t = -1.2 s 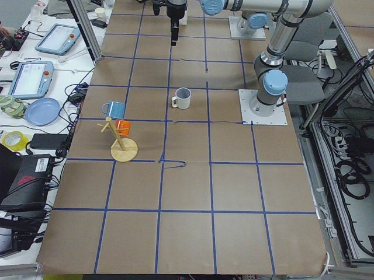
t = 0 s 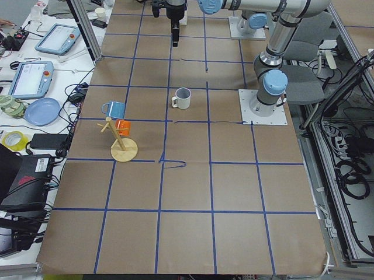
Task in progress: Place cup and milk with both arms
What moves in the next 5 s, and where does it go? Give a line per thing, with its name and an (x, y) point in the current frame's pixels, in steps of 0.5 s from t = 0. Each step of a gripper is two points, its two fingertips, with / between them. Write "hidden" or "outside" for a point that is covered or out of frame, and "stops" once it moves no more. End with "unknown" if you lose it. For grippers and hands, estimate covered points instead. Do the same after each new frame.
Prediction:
white mug: (182, 99) (182, 99) (182, 99) (182, 99) (182, 99) (182, 99) (182, 99) (181, 85) (180, 70) (181, 56) (190, 49)
robot's left gripper: (175, 47)/(174, 35) (176, 48)/(175, 36) (176, 48)/(175, 36) (179, 61)/(177, 49) (181, 95)/(179, 82) (183, 106)/(181, 93) (186, 107)/(185, 100) (185, 102)/(185, 102) (180, 80)/(180, 79) (188, 56)/(187, 55) (196, 52)/(196, 51)

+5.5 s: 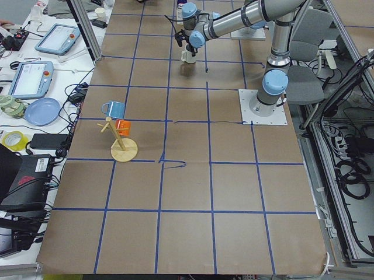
blue and white milk carton: (182, 12) (182, 12) (182, 12) (182, 12) (182, 12) (182, 12) (182, 12) (182, 11) (181, 10) (183, 15) (186, 23)
robot's left gripper: (194, 57)/(193, 56) (190, 55)/(188, 51) (177, 53)/(176, 42) (168, 47)/(169, 34) (172, 43)/(172, 30) (173, 44)/(173, 32) (174, 45)/(174, 33) stops
robot's right gripper: outside outside outside outside outside outside outside (183, 4)/outside (182, 4)/(183, 0) (180, 4)/(180, 1) (184, 18)/(184, 15)

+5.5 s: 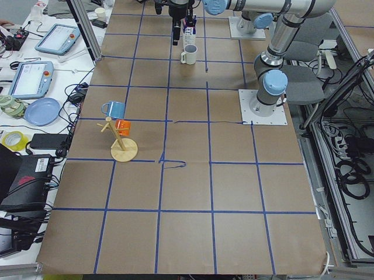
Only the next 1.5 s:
robot's right gripper: (192, 29)/(192, 26) (192, 32)/(193, 29) (192, 33)/(192, 26) (186, 23)/(187, 15)

